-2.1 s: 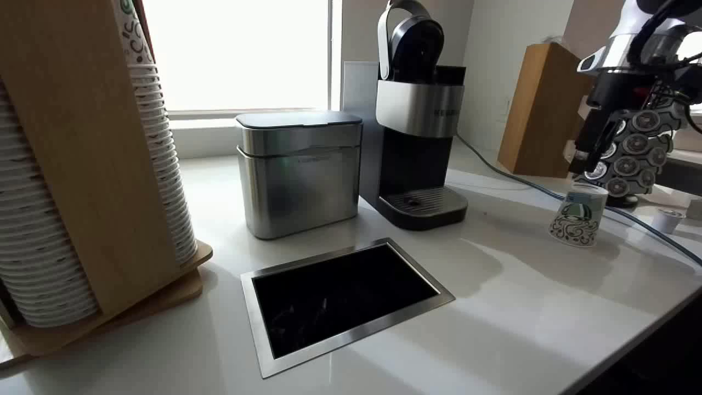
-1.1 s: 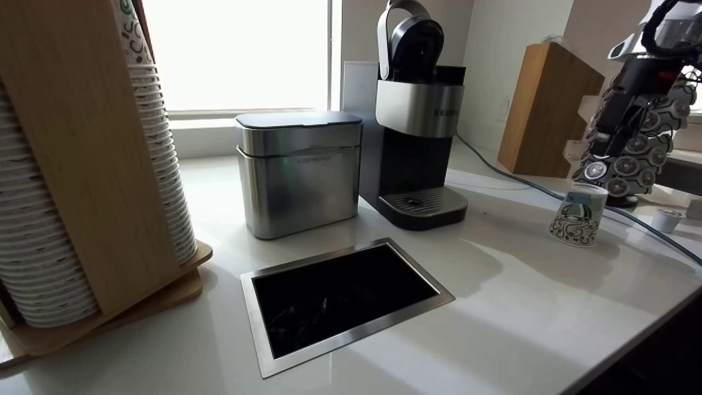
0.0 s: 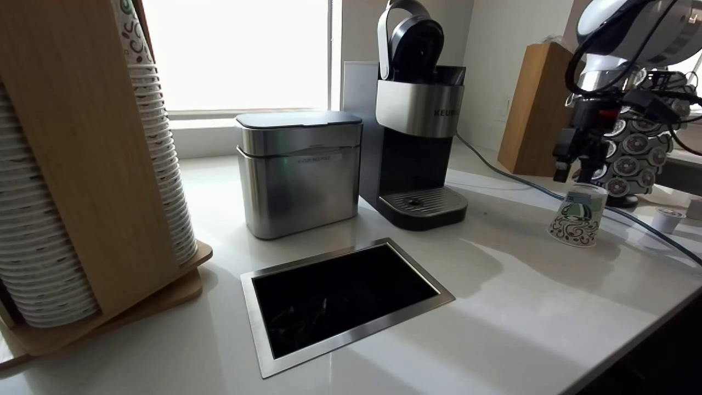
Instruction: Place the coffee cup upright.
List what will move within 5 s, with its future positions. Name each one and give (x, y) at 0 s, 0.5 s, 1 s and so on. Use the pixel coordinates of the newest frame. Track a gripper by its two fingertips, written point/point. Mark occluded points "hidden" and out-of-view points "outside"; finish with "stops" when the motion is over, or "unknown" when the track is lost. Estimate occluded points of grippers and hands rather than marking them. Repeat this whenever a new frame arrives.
patterned paper coffee cup: (578, 215) (581, 218) (581, 218) (581, 218) (582, 217) (568, 194) (537, 176) (554, 176) (546, 186) (540, 200) (545, 209)
gripper: (582, 188)/(561, 184) (600, 193)/(578, 189) (613, 187)/(590, 185) (610, 194)/(586, 194) (609, 199)/(590, 199) (593, 175)/(578, 181) (563, 159)/(548, 171) (581, 160)/(561, 175) (575, 171)/(555, 186) (560, 181)/(536, 197) (580, 148)/(560, 145)

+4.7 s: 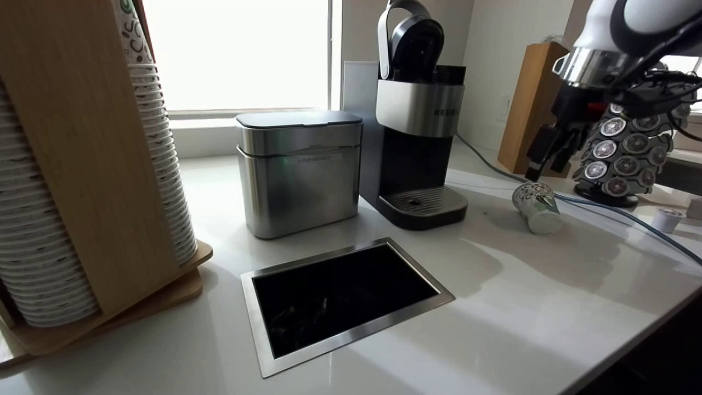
patterned paper coffee cup: (537, 207) (551, 210) (565, 212) (575, 215) (571, 214) (567, 213) (564, 212) (564, 212) (564, 212) (561, 204) (565, 183)
gripper: (555, 171)/(532, 180) (625, 142)/(617, 134) (689, 132)/(693, 121) (685, 157)/outside (683, 172)/outside (647, 167)/(674, 158) (570, 164)/(596, 159) (558, 189)/(581, 184) (560, 198)/(571, 195) (568, 186)/(569, 186) (575, 167)/(576, 167)

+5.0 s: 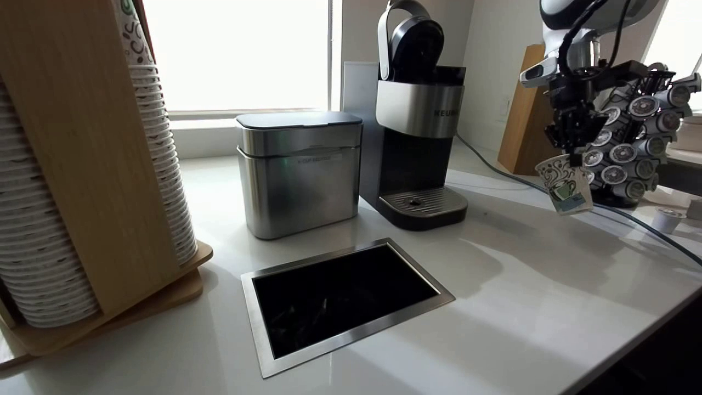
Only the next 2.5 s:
patterned paper coffee cup: (565, 183) (538, 168) (521, 156) (520, 163) (521, 174) (520, 180)
gripper: (575, 167)/(576, 167) (545, 162)/(546, 163) (531, 145)/(532, 146) (530, 161)/(530, 162) (533, 175)/(535, 179) (535, 159)/(544, 177)

